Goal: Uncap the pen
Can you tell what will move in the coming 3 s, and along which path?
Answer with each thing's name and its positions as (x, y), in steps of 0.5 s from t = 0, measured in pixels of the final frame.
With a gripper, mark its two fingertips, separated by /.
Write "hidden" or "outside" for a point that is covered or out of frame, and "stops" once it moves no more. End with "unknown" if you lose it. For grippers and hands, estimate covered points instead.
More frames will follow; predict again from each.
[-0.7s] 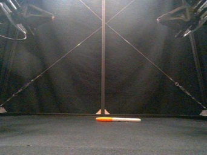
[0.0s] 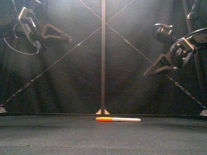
marker pen with orange cap: (118, 120) (118, 117) (117, 115) (114, 108) (107, 95) (105, 94) (105, 94)
left gripper: (71, 39)/(71, 41) (77, 53)/(76, 57) (82, 68)/(82, 73) (88, 81)/(87, 86) (89, 89)/(88, 92) (89, 95)/(88, 98) (92, 95)/(91, 98)
right gripper: (144, 75)/(146, 76) (137, 89)/(138, 89) (130, 103)/(130, 102) (122, 110)/(122, 108) (115, 96)/(115, 95) (114, 96)/(114, 94) (114, 95)/(114, 94)

